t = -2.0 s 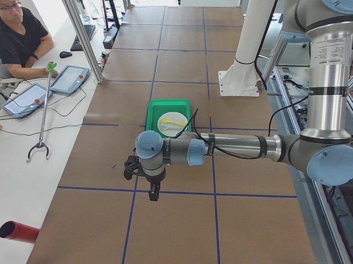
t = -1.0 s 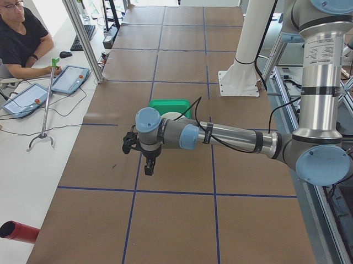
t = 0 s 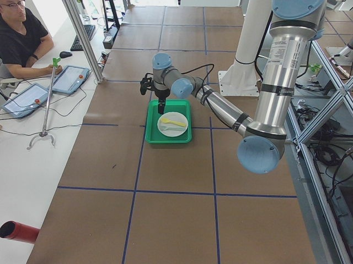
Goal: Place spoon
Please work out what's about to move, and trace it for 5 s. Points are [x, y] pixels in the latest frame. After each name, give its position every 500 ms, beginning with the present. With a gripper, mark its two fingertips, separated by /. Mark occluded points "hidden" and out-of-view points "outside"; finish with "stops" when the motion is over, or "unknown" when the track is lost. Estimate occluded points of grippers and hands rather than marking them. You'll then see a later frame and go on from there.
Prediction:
yellow plastic spoon: [173, 122] [173, 122] [173, 122] [173, 122] [173, 122] [173, 122] [173, 122] [173, 121] [171, 115] [167, 105] [166, 103]
robot's left gripper: [162, 114]/[164, 101] [162, 120]/[164, 108] [169, 122]/[171, 113] [172, 124]/[173, 117] [172, 124]/[173, 117] [172, 125]/[174, 119] [172, 125]/[173, 120] [173, 123]/[173, 121] [171, 117]/[172, 115] [167, 107]/[168, 106] [167, 102]/[167, 100]

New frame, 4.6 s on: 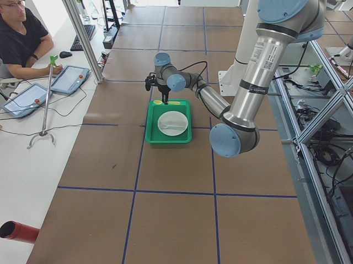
yellow plastic spoon: [166, 102] [167, 104] [167, 105] [169, 107] [170, 108] stops
robot's left gripper: [167, 105]/[167, 103] [167, 103]/[167, 101] [169, 108]/[169, 106] [171, 109]/[171, 107] [171, 110]/[172, 106] [171, 112]/[171, 101] [161, 105]/[162, 94] [141, 101]/[145, 89] [123, 128]/[132, 115] [144, 183]/[150, 164] [159, 200]/[163, 181]

